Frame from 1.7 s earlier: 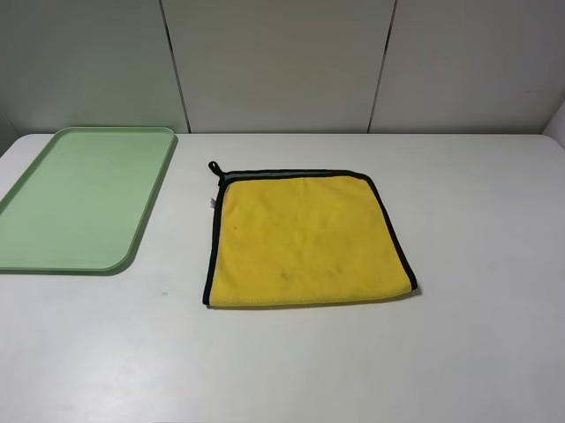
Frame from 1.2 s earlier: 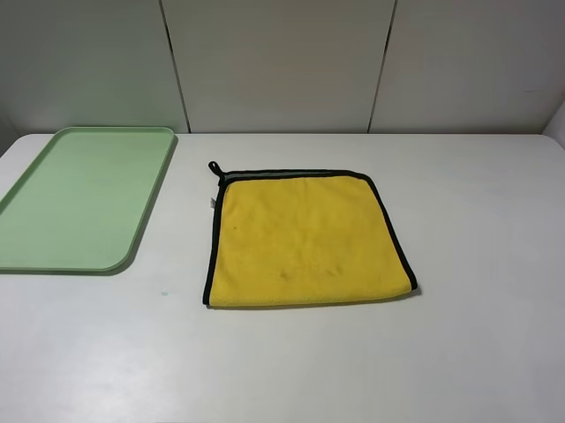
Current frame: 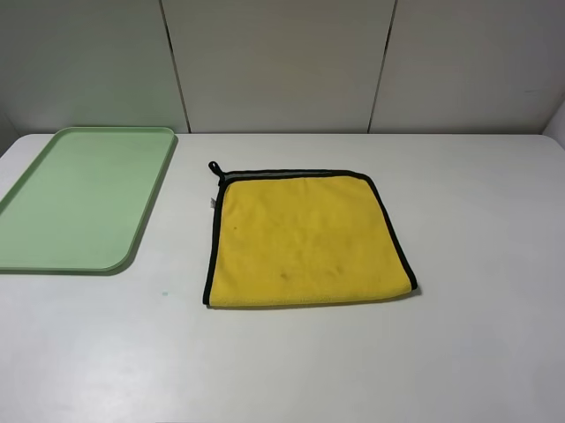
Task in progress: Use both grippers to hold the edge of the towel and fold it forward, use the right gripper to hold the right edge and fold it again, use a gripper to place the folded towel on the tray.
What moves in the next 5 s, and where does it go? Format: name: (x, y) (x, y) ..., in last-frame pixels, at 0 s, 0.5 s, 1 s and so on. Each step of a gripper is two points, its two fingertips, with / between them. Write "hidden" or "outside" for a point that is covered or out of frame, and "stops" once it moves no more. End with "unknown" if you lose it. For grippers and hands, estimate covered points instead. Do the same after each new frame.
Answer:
left gripper: outside outside (64, 237)/(63, 241) (131, 303)/(128, 308) (169, 337)/(164, 343) (184, 341)/(178, 348) (192, 339)/(186, 345) (198, 331)/(192, 337) (206, 321)/(200, 327) (231, 307)/(224, 312) (247, 336)/(237, 340)
right gripper: outside outside (477, 231)/(478, 235) (411, 283)/(414, 288) (385, 314)/(390, 318) (394, 332)/(399, 336) (408, 342)/(415, 345) stops

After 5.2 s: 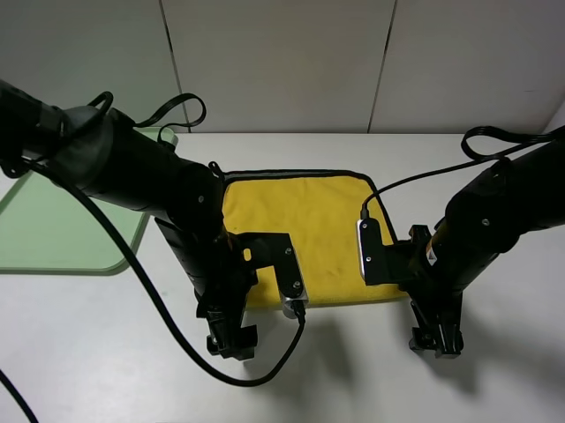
yellow towel with black trim: (305, 240) (305, 240) (308, 249) (307, 252) (310, 256) (318, 257) (323, 261) (325, 269) (328, 277) (333, 280) (337, 284)
left gripper: (252, 352)/(242, 356) (251, 341)/(240, 345) (244, 315)/(237, 320) (243, 315)/(237, 319) (243, 316)/(236, 320) (245, 303)/(239, 307) (243, 288)/(238, 293) (238, 278)/(233, 283) (233, 269)/(228, 274) (246, 262)/(240, 267) (264, 244)/(259, 249)
right gripper: (411, 344)/(418, 347) (411, 343)/(418, 346) (402, 320)/(406, 325) (396, 309)/(401, 314) (398, 311)/(402, 316) (408, 306)/(411, 311) (422, 304)/(425, 309) (438, 310)/(440, 315) (454, 315)/(455, 322) (457, 296)/(457, 303) (446, 284)/(447, 290)

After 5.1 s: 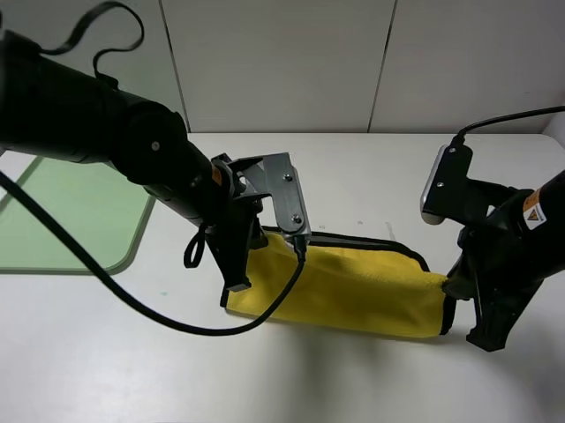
left gripper: (267, 241)/(262, 246) (278, 234)/(274, 239) (286, 258)/(268, 239) (286, 271)/(264, 244) (245, 290)/(230, 267) (178, 238)/(152, 215) outside outside outside outside outside
right gripper: (444, 283)/(445, 288) (436, 275)/(438, 279) (427, 286)/(442, 269) (425, 291)/(444, 266) (420, 287)/(442, 263) (411, 295)/(432, 271) (408, 298)/(429, 273) (399, 298)/(422, 272) (391, 298)/(415, 270) (389, 293)/(403, 263) (401, 292)/(399, 264)

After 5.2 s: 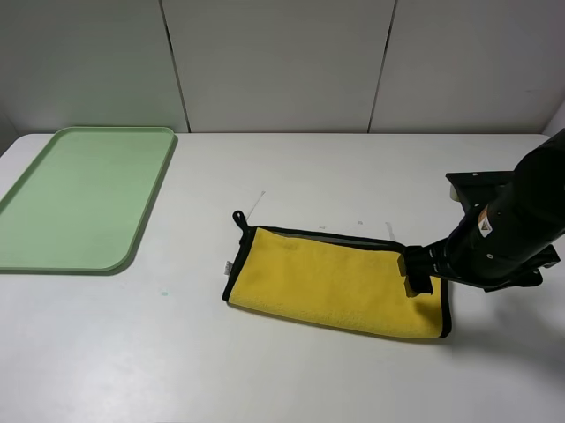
yellow towel with black trim: (339, 284) (339, 284) (338, 285) (333, 283) (331, 282) (341, 276) (376, 246) (407, 211) (406, 215) (401, 218) (394, 222)
right gripper: (409, 295)/(401, 270) (413, 291)/(406, 266) (409, 312)/(405, 286) (405, 312)/(407, 290) (407, 310)/(411, 296) (421, 287)/(424, 279) (449, 225)/(451, 218) (464, 183)/(464, 176) (446, 185)/(447, 178) (418, 196)/(417, 187) (387, 210)/(384, 198)

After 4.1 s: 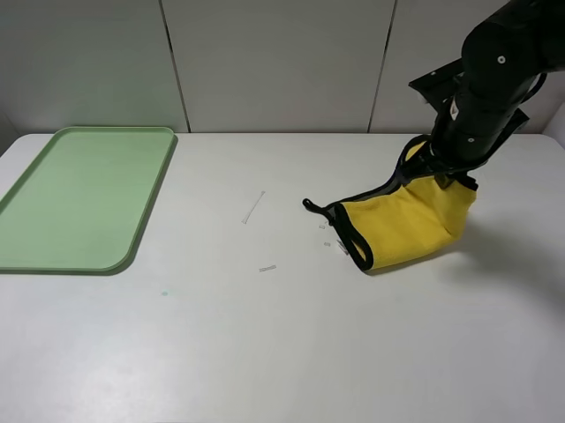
yellow towel with black trim: (406, 216) (399, 219) (393, 222) (386, 225) stops
right gripper: (441, 186)/(442, 179) (411, 200)/(409, 190) (380, 213)/(376, 201) (349, 227)/(343, 212) (409, 253)/(401, 235) (473, 281)/(463, 258) outside outside outside outside outside

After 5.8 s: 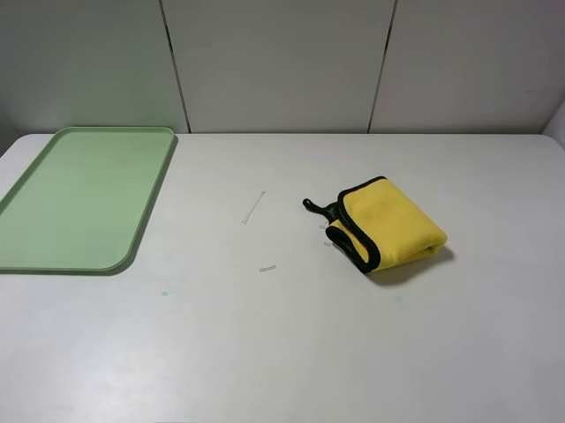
yellow towel with black trim: (386, 226) (386, 226) (386, 226) (386, 226) (386, 226) (386, 226) (387, 225) (389, 225) (389, 227) (344, 225) (288, 211)
left gripper: outside outside (158, 167)/(94, 170) (284, 190)/(221, 187) (358, 214)/(297, 207) (388, 232)/(331, 223) (378, 239)/(334, 229) (366, 234)/(342, 228) (361, 234)/(352, 231) (319, 218)/(313, 215) (267, 190)/(261, 188)

